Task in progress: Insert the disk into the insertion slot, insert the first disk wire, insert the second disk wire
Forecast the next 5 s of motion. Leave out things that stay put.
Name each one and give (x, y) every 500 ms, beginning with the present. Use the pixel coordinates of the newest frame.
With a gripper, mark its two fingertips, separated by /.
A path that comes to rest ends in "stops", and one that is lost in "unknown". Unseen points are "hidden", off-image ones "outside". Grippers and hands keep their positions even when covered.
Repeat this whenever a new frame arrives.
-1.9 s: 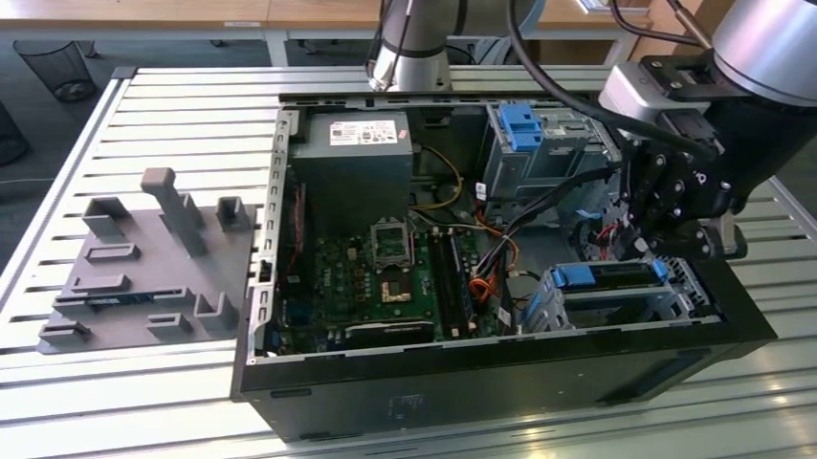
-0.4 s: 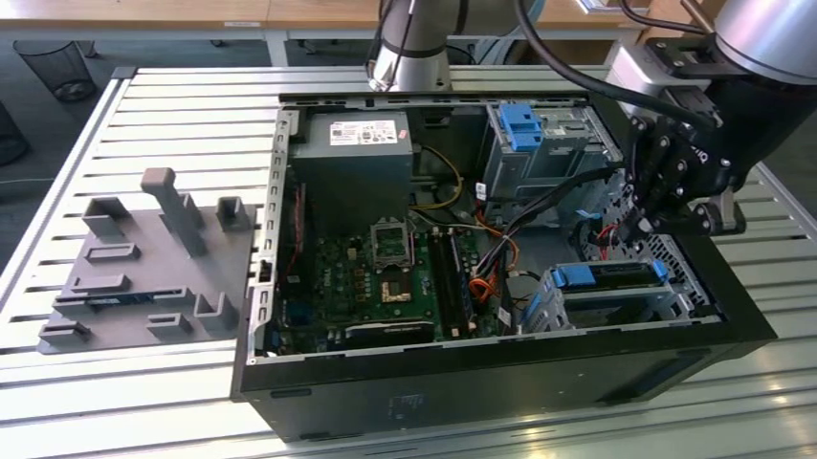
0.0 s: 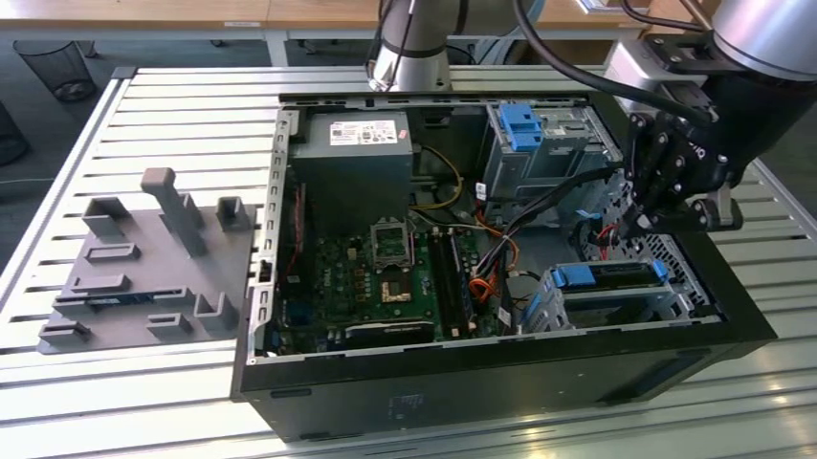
gripper: (629, 231)/(629, 232) (629, 229)/(629, 230) (628, 225)/(631, 230) (627, 220)/(632, 231) (626, 215)/(633, 233) (626, 215)/(633, 233) (625, 215)/(631, 232) (624, 216)/(630, 233) (626, 221)/(632, 238) stops

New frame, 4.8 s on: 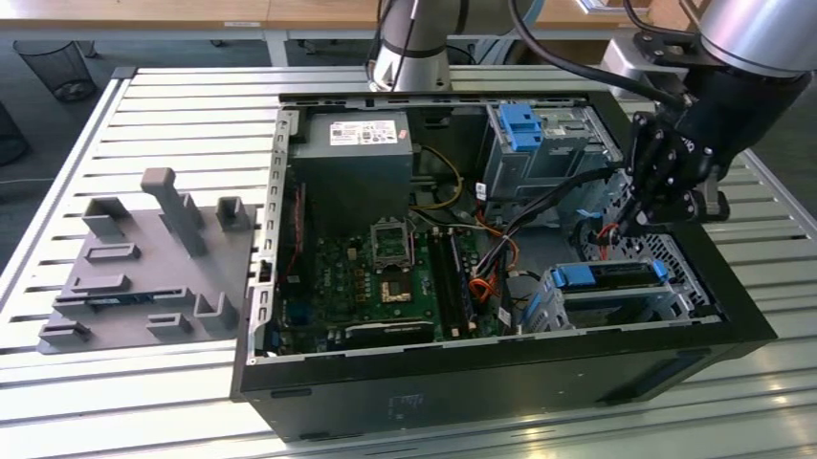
gripper: (628, 225)/(631, 230) (628, 225)/(631, 231) (629, 228)/(633, 233) (632, 235)/(635, 240) (632, 238)/(636, 244) (632, 243)/(635, 248) (632, 246)/(635, 252) (631, 248)/(635, 254) (631, 251)/(635, 257) stops

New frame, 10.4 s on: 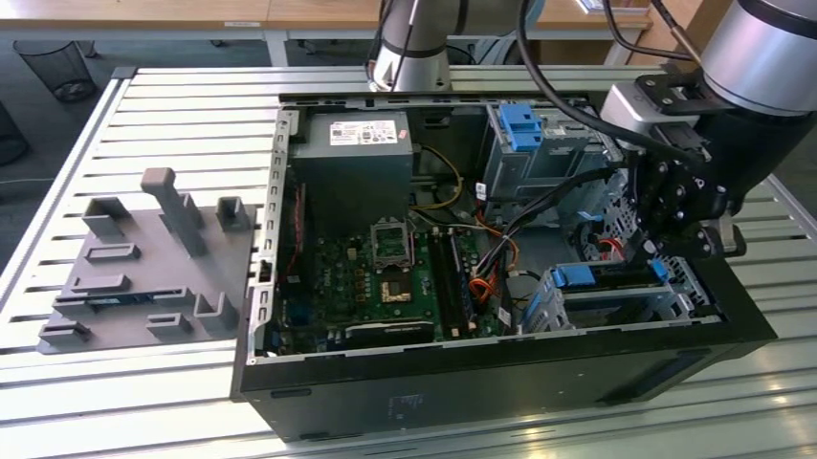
gripper: (637, 255)/(637, 256) (638, 254)/(638, 254) (639, 252)/(640, 253) (641, 250)/(641, 251) (642, 248)/(642, 248) (635, 248)/(635, 248) (627, 248)/(627, 248) (617, 245)/(617, 246) (609, 240)/(610, 240) (604, 235)/(605, 236) (601, 228)/(601, 229)

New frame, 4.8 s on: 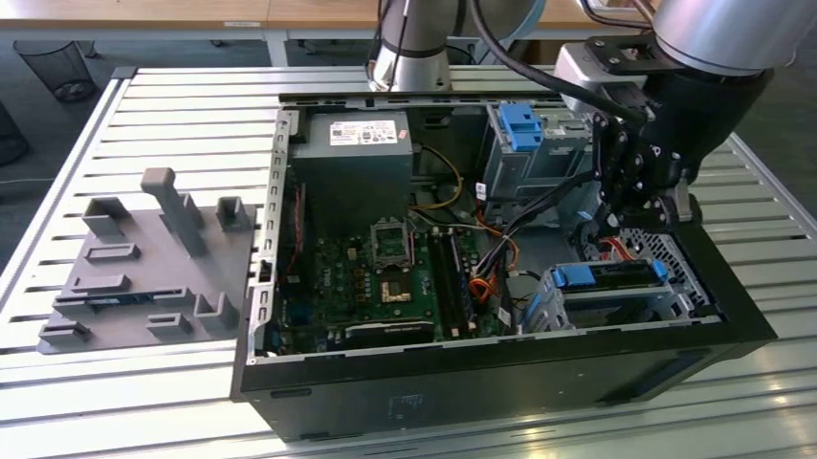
gripper: (603, 231)/(603, 232) (598, 223)/(598, 224) (596, 218)/(596, 219) (593, 216)/(594, 217) (590, 213)/(595, 224) (588, 212)/(595, 228) (588, 216)/(595, 232) (588, 220)/(596, 236) (590, 223)/(597, 238) (594, 230)/(595, 234) (594, 231)/(596, 235)

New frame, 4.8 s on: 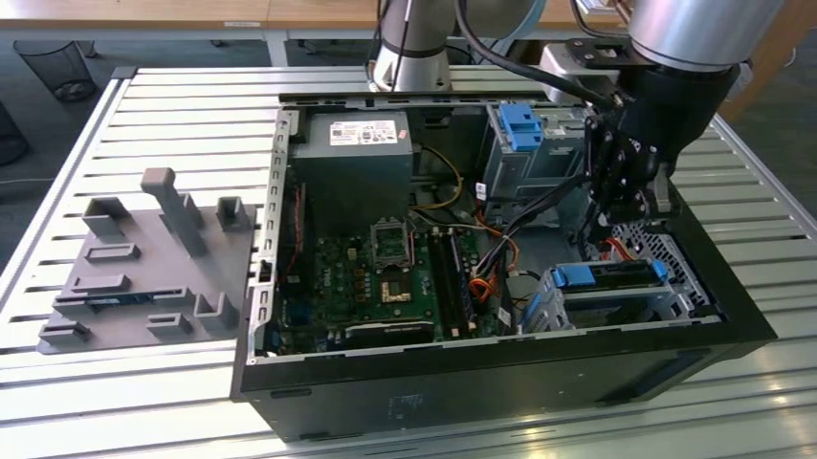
gripper: (594, 230)/(595, 234) (595, 233)/(597, 237) (592, 227)/(594, 231) (593, 228)/(594, 232) (595, 232)/(596, 236) (598, 239)/(600, 243) (598, 237)/(600, 242) (600, 241)/(602, 245) (601, 244)/(603, 248) (603, 249)/(605, 253) (605, 251)/(606, 256)

